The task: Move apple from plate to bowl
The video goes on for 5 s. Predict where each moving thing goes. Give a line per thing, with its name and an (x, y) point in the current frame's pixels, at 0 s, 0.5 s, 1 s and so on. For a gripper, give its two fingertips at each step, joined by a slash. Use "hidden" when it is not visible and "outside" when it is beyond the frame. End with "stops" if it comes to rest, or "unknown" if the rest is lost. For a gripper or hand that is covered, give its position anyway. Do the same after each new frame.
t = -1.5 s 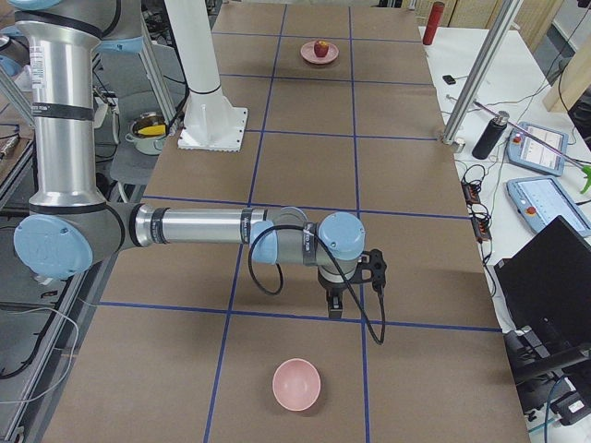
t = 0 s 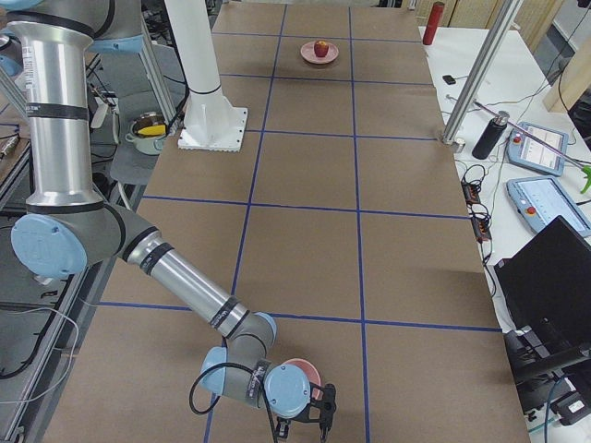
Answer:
pink bowl: (296, 385) (308, 374) (319, 364) (338, 314) (366, 226) (366, 164) (346, 122) (340, 120) (336, 123) (331, 125) (331, 126)
right gripper: (281, 437)/(284, 418) (291, 426)/(295, 408) (301, 414)/(307, 397) (322, 356)/(328, 342) (354, 253)/(357, 244) (356, 180)/(358, 175) (335, 131)/(338, 127) (333, 128)/(334, 124) (332, 129)/(333, 125) (331, 131)/(331, 126) (356, 162)/(358, 157)

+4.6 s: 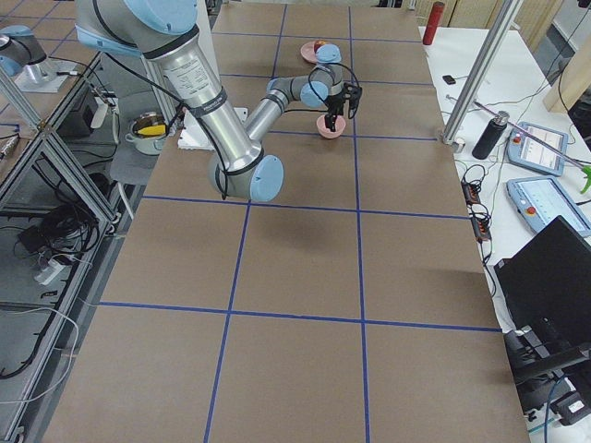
red apple: (321, 49) (321, 49) (321, 49) (321, 49) (321, 49) (322, 49) (322, 50) (324, 49) (330, 61) (335, 82) (335, 109)
right gripper: (331, 131)/(331, 126) (360, 167)/(363, 162) (386, 204)/(391, 199) (371, 261)/(372, 253) (357, 319)/(352, 307) (353, 330)/(348, 317) (352, 332)/(347, 319) (351, 334)/(346, 320) (347, 337)/(343, 323) (342, 341)/(340, 326) (339, 344)/(337, 330)
left gripper: outside outside outside outside (320, 42)/(323, 38) (320, 47)/(324, 42) (319, 52)/(324, 47) (320, 54)/(325, 48) (328, 65)/(331, 60) (334, 87)/(335, 81) (336, 116)/(335, 108)

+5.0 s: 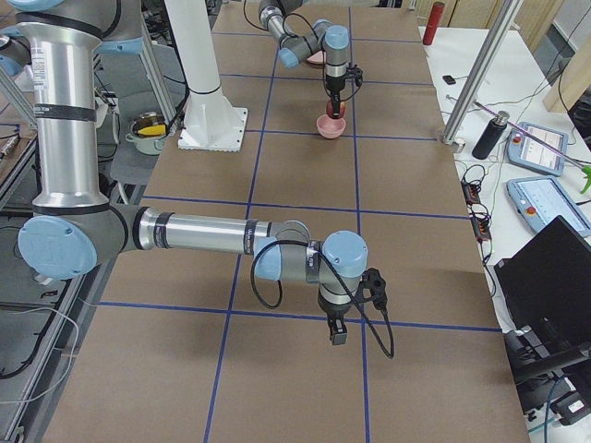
red apple: (335, 109) (334, 123) (331, 114) (330, 114) (330, 118) (331, 123) stops
left gripper: (336, 115)/(335, 108) (335, 129)/(334, 121) (331, 121)/(331, 113) (329, 121)/(329, 113) (331, 118)/(331, 110) (334, 113)/(333, 104) (338, 68)/(341, 60) (342, 27)/(347, 18) outside outside outside

